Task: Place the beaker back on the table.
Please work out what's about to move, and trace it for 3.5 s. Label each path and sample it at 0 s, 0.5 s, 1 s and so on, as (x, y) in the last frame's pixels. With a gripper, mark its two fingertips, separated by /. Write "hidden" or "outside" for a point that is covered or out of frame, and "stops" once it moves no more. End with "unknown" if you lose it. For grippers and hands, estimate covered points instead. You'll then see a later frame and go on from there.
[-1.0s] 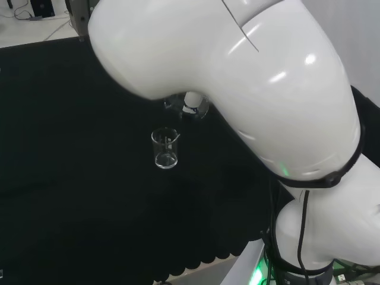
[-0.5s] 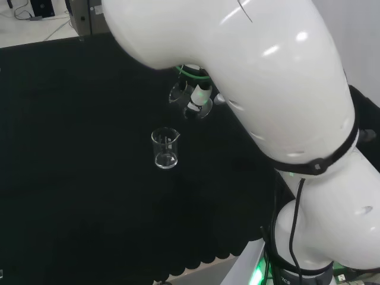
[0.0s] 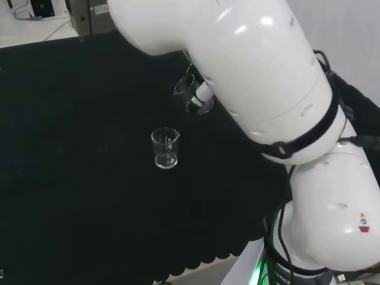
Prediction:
clear glass beaker: (194, 94) (183, 97) (178, 101) (176, 105) (179, 106) (183, 107) (186, 107) (186, 107)
robot gripper: (191, 108)/(189, 81) (180, 109)/(179, 84) (173, 113)/(174, 88) (171, 115)/(173, 91) (173, 114)/(174, 90) (176, 111)/(175, 88) (179, 107)/(177, 84) (181, 98)/(182, 74)

